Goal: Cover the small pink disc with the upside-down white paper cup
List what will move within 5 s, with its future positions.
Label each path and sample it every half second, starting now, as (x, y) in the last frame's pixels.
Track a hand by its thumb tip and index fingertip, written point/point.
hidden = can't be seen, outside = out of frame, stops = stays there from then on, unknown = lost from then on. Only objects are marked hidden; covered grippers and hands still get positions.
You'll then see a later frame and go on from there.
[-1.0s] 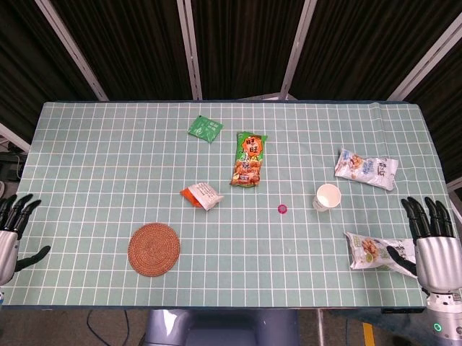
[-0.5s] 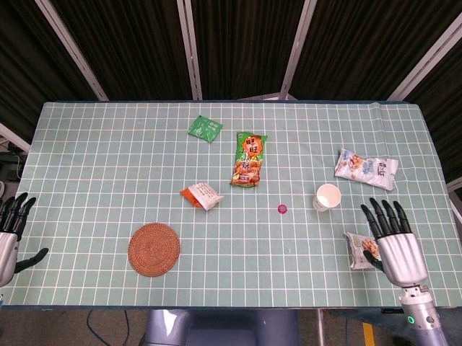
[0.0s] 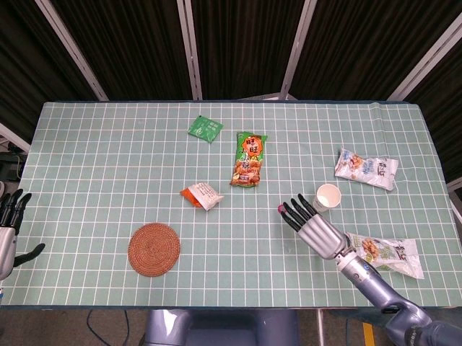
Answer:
white paper cup: (327, 197) (327, 197) (334, 196) (336, 199) (310, 207) (283, 227) (279, 235) (282, 242) (285, 241) stops
right robot hand: (309, 223)/(299, 195) (329, 211)/(307, 180) (352, 210)/(320, 174) (345, 207)/(336, 179) (321, 212)/(326, 187) (292, 235)/(296, 199) (288, 246)/(284, 204) (291, 248)/(281, 211) (291, 249)/(270, 222) (296, 248)/(258, 225) (294, 248)/(269, 226)

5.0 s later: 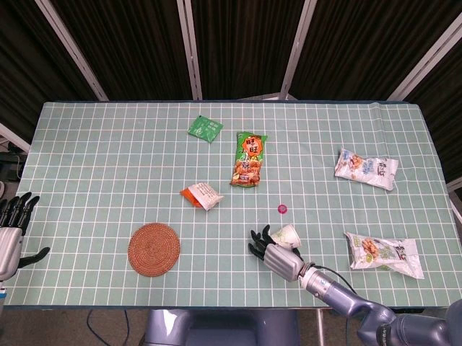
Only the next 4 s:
white paper cup: (286, 238) (288, 240) (285, 226) (279, 197) (278, 191) (280, 193) (282, 202) stops
right robot hand: (294, 248)/(269, 226) (292, 249)/(286, 231) (286, 235)/(281, 214) (272, 207)/(265, 183) (268, 200)/(263, 175) (271, 201)/(266, 172) (272, 205)/(266, 171) (282, 214)/(277, 174) (318, 223)/(319, 174)

